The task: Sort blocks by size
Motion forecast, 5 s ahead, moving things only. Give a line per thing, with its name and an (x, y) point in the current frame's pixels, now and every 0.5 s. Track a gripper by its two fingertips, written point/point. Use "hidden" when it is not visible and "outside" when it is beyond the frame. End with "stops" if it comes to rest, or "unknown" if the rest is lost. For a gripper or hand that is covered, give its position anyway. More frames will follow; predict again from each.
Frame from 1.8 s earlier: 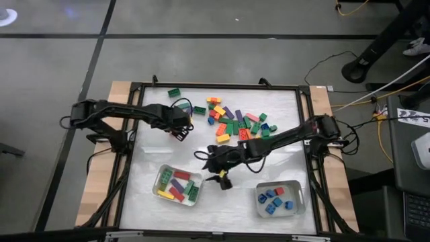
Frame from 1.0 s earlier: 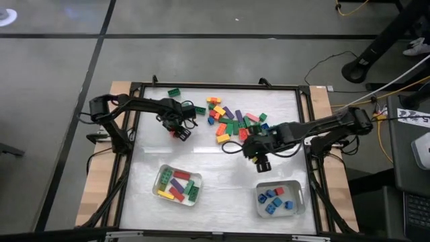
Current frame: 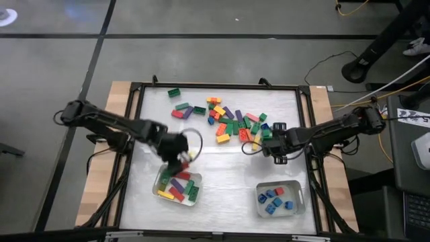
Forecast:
orange rectangular block: (182, 165) (180, 179) (176, 183) (175, 184) stops
long green block: (264, 140) (264, 140) (264, 139) hidden hidden (246, 139) (235, 145) (228, 146) stops
robot's left gripper: (180, 169)/(181, 171) (180, 176)/(182, 180) (180, 175)/(182, 182) (180, 175)/(182, 182) (180, 175)/(182, 182) (188, 174)/(189, 182) (208, 160)/(212, 164) (212, 146)/(217, 148) (216, 145)/(221, 147) (220, 143)/(224, 144) (221, 144)/(222, 144)
robot's right gripper: (274, 146)/(274, 137) (275, 144)/(275, 135) (274, 144)/(274, 135) (270, 143)/(270, 135) (270, 144)/(271, 137) (260, 148)/(260, 144) (235, 151)/(235, 146) (223, 148)/(224, 141) stops

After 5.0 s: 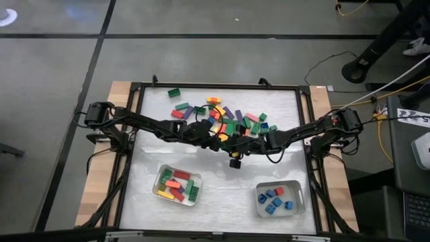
long green block: (227, 146) (216, 153) (191, 176) (182, 185) (180, 188) (173, 189) stops
robot's left gripper: (221, 144)/(222, 144) (217, 150)/(217, 151) (191, 172)/(191, 174) (178, 177)/(179, 180) (180, 175)/(181, 178) (179, 178)/(181, 185) (183, 185)/(183, 190) (199, 169)/(199, 174) (219, 146)/(219, 151) (222, 142)/(223, 147) (222, 138)/(223, 145)
robot's right gripper: (222, 149)/(223, 143) (238, 150)/(238, 138) (261, 143)/(261, 133) (273, 134)/(274, 124) (273, 131)/(273, 121) (274, 133)/(274, 124) (275, 133)/(274, 129) (278, 139)/(279, 135) (277, 155)/(277, 151) (276, 184)/(275, 180) (276, 193)/(275, 187)

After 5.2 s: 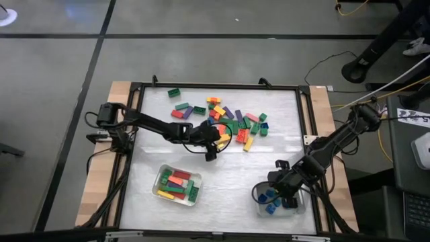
yellow rectangular block: (223, 138) (223, 138) (223, 138) (225, 138) (212, 151) (187, 176) (181, 183) (177, 187) stops
robot's left gripper: (221, 138)/(223, 146) (220, 133)/(222, 141) (220, 136)/(221, 143) (222, 138)/(223, 142) (213, 148)/(213, 153) (178, 177)/(178, 184) (175, 175)/(176, 183) (177, 176)/(178, 184) (179, 173)/(180, 181) (195, 158)/(195, 167) (203, 136)/(206, 143)
robot's right gripper: (276, 194)/(275, 186) (275, 195)/(274, 186) (267, 185)/(267, 177) (259, 167)/(259, 159) (263, 140)/(264, 133) (261, 137)/(262, 129) (262, 135)/(264, 128) (265, 132)/(266, 126) (265, 136)/(265, 132) (266, 144)/(266, 140) (265, 158)/(264, 153)

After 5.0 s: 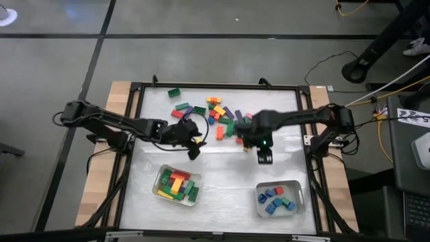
orange rectangular block: (220, 133) (220, 133) (220, 133) (220, 133) (220, 133) (219, 133) (218, 132) (212, 132) (204, 131) (207, 132) hidden
robot's left gripper: (203, 136)/(206, 143) (219, 134)/(223, 141) (218, 129)/(224, 134) (217, 128)/(223, 133) (224, 128)/(229, 134) (223, 132)/(228, 137) (220, 133)/(225, 138) (205, 133)/(210, 139) (202, 131)/(208, 136) stops
robot's right gripper: (265, 158)/(264, 153) (278, 186)/(278, 180) (277, 195)/(277, 183) (274, 194)/(274, 181) (273, 195)/(273, 182) (273, 195)/(273, 182) (272, 196)/(271, 183) (271, 196)/(271, 183) (269, 194)/(268, 181) stops

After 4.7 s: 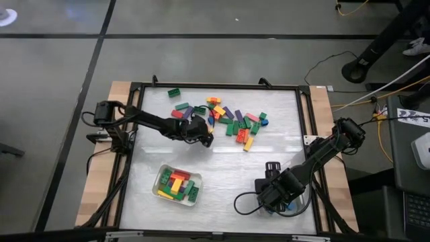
orange rectangular block: (209, 132) hidden hidden (194, 161) (190, 179) stops
robot's left gripper: (202, 130)/(209, 134) (202, 131)/(208, 135) (203, 134)/(206, 137) (196, 162)/(196, 166) (186, 179)/(185, 186) stops
robot's right gripper: (269, 194)/(268, 181) (269, 194)/(268, 181) (268, 192)/(266, 179) (249, 175)/(248, 163) (233, 151)/(235, 140) (232, 138)/(238, 130) (234, 146)/(240, 137) (236, 150)/(240, 141) (236, 145)/(238, 141) (237, 141)/(237, 141) (229, 142)/(229, 142)

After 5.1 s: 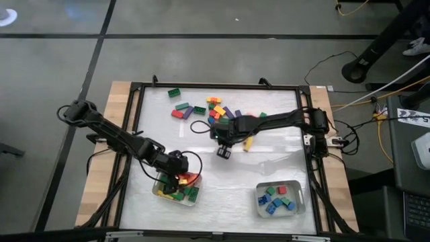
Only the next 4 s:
red-orange studded block: hidden (197, 160) (192, 193) (184, 197) (179, 189) (185, 193) (189, 196) stops
robot's left gripper: (185, 176)/(184, 185) (173, 156)/(173, 165) (173, 125)/(177, 134) (172, 121)/(178, 129) (172, 120)/(177, 127) (170, 113)/(174, 121) (174, 109)/(175, 117) stops
robot's right gripper: (223, 142)/(223, 142) (200, 168)/(200, 168) (203, 202)/(203, 202) (188, 206)/(188, 206) (186, 196)/(184, 192) (198, 182)/(195, 175) (231, 162)/(229, 155) (236, 149)/(234, 142) (235, 138)/(234, 131)

